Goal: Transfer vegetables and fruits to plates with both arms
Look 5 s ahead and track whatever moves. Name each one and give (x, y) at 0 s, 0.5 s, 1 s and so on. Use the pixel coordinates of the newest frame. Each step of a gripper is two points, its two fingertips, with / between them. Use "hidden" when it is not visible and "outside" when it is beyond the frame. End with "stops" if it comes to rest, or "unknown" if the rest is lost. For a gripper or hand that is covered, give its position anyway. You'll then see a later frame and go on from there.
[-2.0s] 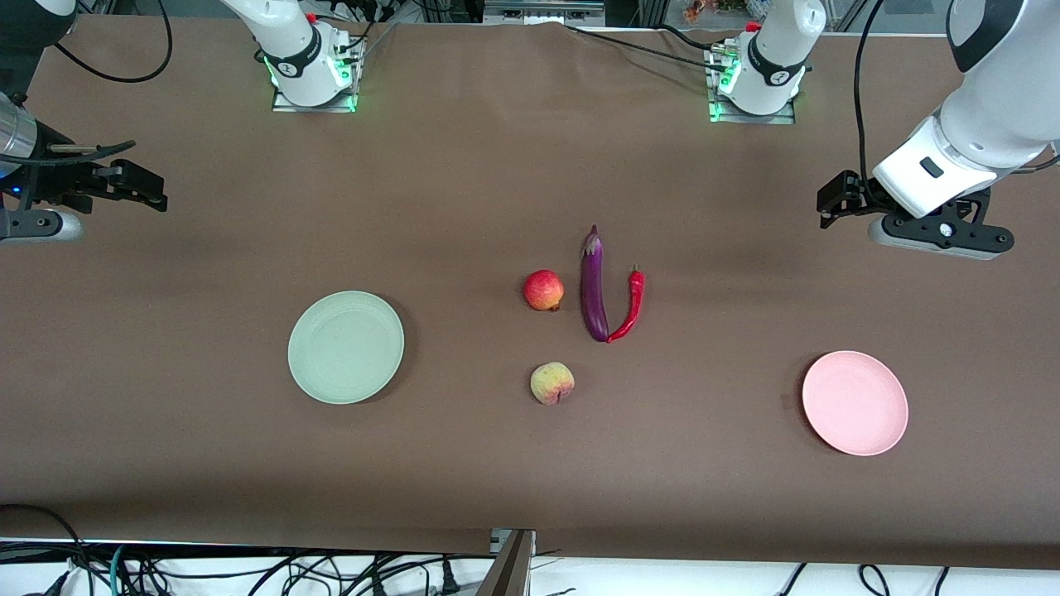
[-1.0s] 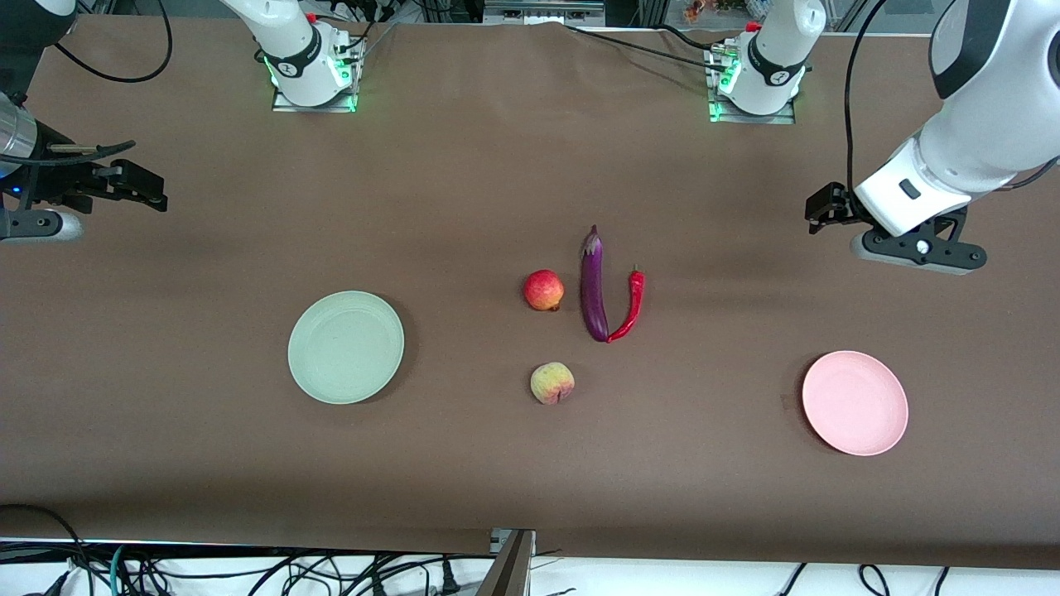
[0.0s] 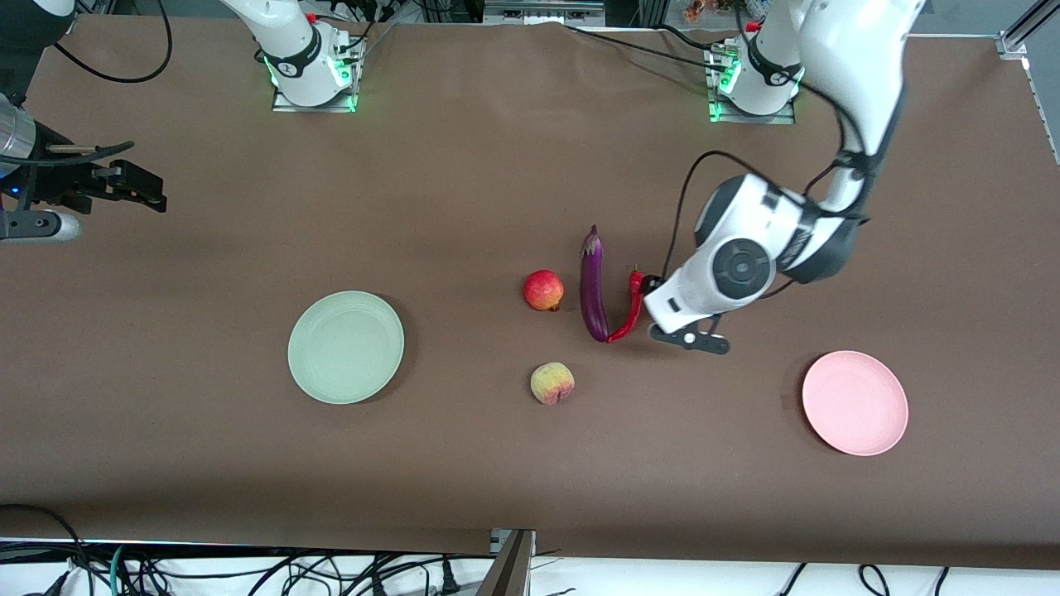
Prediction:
red chili pepper: (631, 308) (631, 308) (631, 308) (631, 308) hidden hidden (829, 385) (843, 409) (855, 417) (864, 421) (866, 421)
robot's left gripper: (653, 293)/(700, 303) (622, 305)/(664, 315) (621, 307)/(648, 315) (634, 312)/(641, 315) (714, 309)/(722, 310) (800, 334)/(808, 337) (829, 384)/(836, 390) (849, 401)/(860, 412) (839, 388)/(875, 425) (828, 372)/(866, 407) (803, 345)/(850, 368)
robot's right gripper: (93, 208)/(161, 206) (93, 208)/(161, 206) (93, 208)/(161, 206) (93, 208)/(161, 206) (92, 208)/(161, 207) (95, 214)/(163, 212) (142, 235)/(207, 229) (277, 270)/(336, 267) (444, 288)/(492, 296) (501, 288)/(546, 297) (518, 292)/(561, 297)

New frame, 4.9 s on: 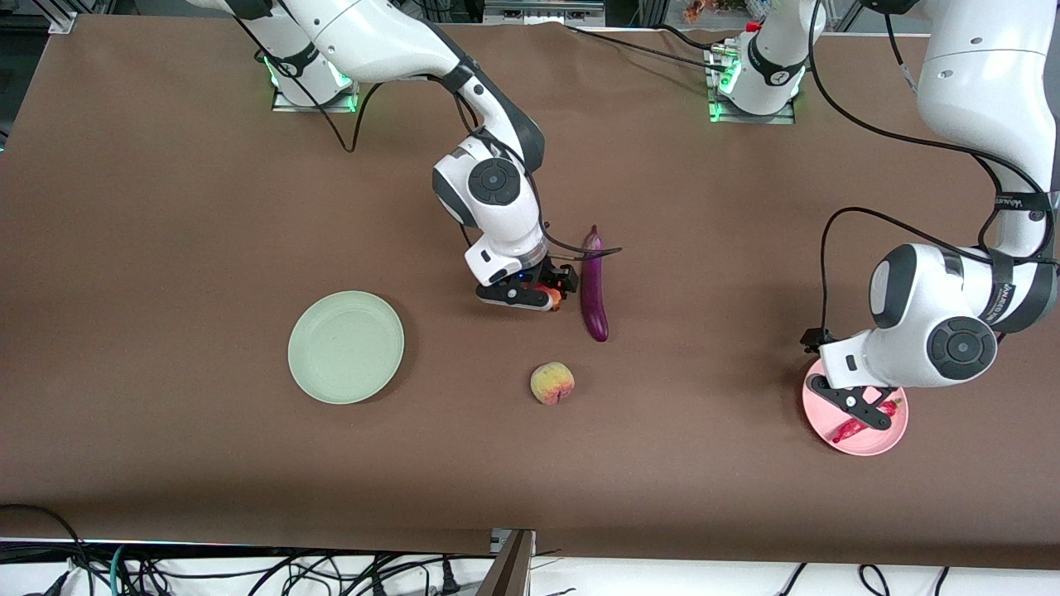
purple eggplant: (593, 286) (593, 286) (593, 286) (593, 286) (593, 286) (592, 285) (592, 283) hidden hidden hidden (882, 383)
red pomegranate: (543, 291) (541, 295) (539, 298) (480, 318) (375, 342) (330, 342) (326, 336) (326, 330) stops
robot's left gripper: (810, 348)/(854, 374) (769, 338)/(818, 349) (715, 332)/(763, 330) (682, 336)/(723, 326) (598, 302)/(639, 299) (587, 301)/(618, 302) (576, 295)/(606, 297) (597, 302)/(614, 303) (719, 309)/(739, 314) (838, 350)/(857, 363) (853, 389)/(866, 408)
robot's right gripper: (519, 290)/(562, 296) (516, 295)/(559, 299) (524, 293)/(561, 296) (471, 312)/(512, 315) (335, 347)/(378, 348) (310, 344)/(350, 346) (304, 341)/(344, 344) (314, 352)/(361, 354) (415, 342)/(463, 345) (496, 355)/(541, 350) (517, 365)/(562, 357)

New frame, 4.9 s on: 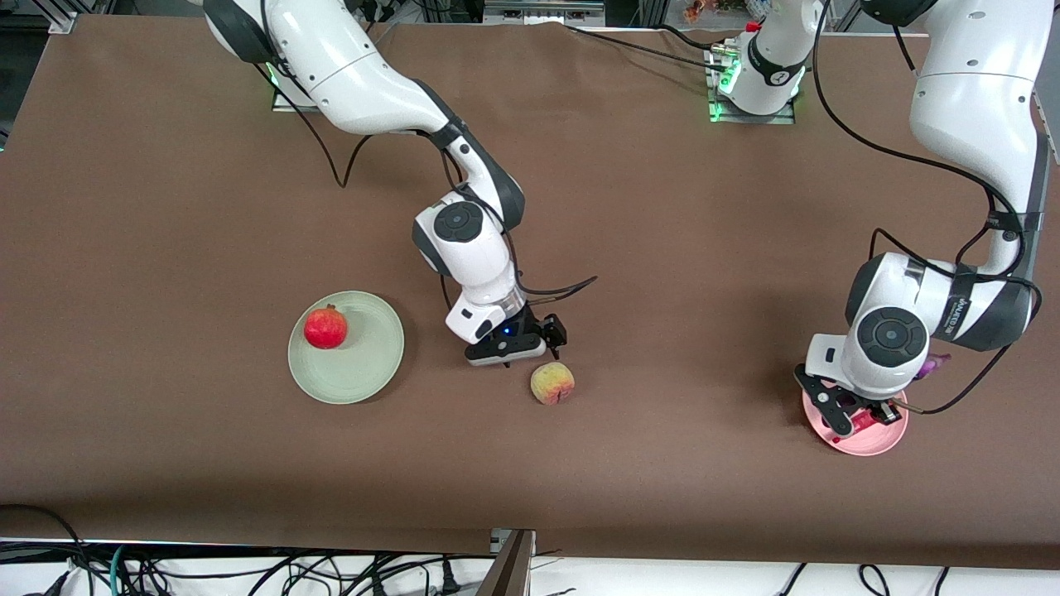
purple eggplant: (891, 377) (856, 399) stops
yellow-pink peach: (552, 382) (552, 382) (552, 382) (552, 382) (553, 383) (531, 371) (440, 358) (375, 351) (358, 339) (349, 327) (343, 316)
robot's left gripper: (853, 386)/(866, 404) (850, 384)/(872, 416) (847, 378)/(878, 422) (844, 358)/(883, 398) (839, 283)/(892, 311) (792, 228)/(860, 238) (861, 217)/(929, 215) (851, 214)/(919, 214) stops
robot's right gripper: (510, 364)/(555, 357) (524, 375)/(569, 366) (523, 386)/(567, 376) (526, 387)/(570, 376) (535, 389)/(570, 379) (515, 378)/(553, 372) (422, 357)/(460, 351) (349, 356)/(387, 351) (334, 347)/(373, 341) (324, 334)/(361, 330) (302, 341)/(352, 337)

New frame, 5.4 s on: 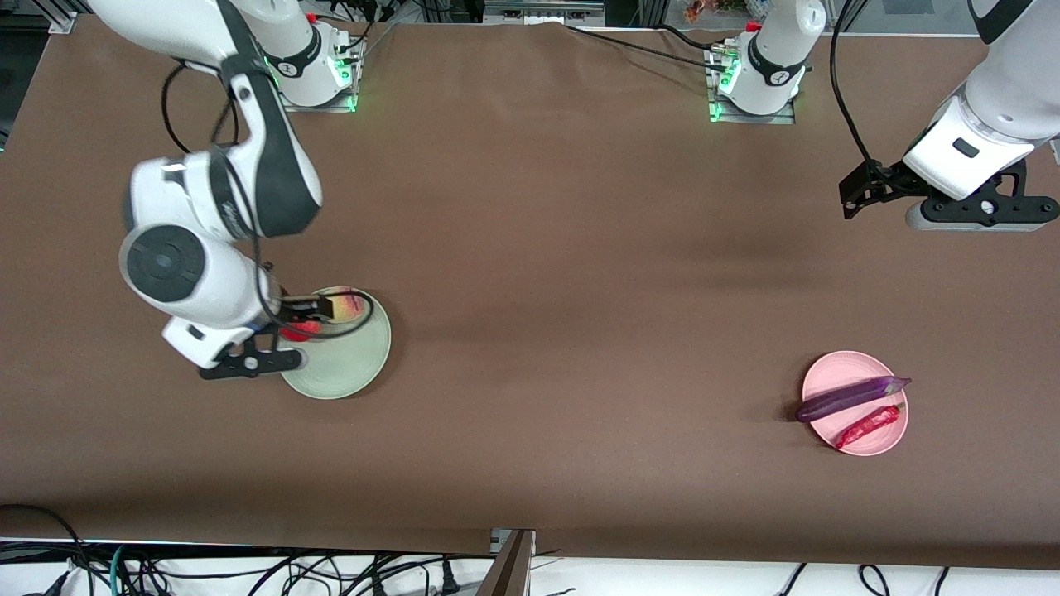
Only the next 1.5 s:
robot's right gripper: (260, 324)/(317, 318) (163, 269)/(229, 268) (78, 210)/(147, 215) (96, 202)/(163, 203)

